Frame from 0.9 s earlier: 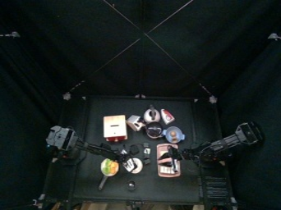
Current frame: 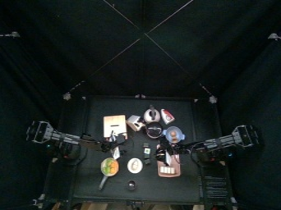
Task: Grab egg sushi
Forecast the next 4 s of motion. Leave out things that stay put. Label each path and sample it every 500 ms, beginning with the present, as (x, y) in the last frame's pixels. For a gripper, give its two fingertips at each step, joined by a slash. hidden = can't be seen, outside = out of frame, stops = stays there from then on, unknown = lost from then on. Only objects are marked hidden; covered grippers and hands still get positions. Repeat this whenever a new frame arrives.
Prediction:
left gripper: (126, 153)/(125, 151) (121, 152)/(121, 151) (117, 151)/(116, 150) (112, 150)/(112, 149) stops
right gripper: (155, 158)/(155, 154) (157, 157)/(157, 152) (159, 155)/(158, 151) (162, 153)/(160, 149) (162, 155)/(161, 149) (163, 157)/(161, 150) stops

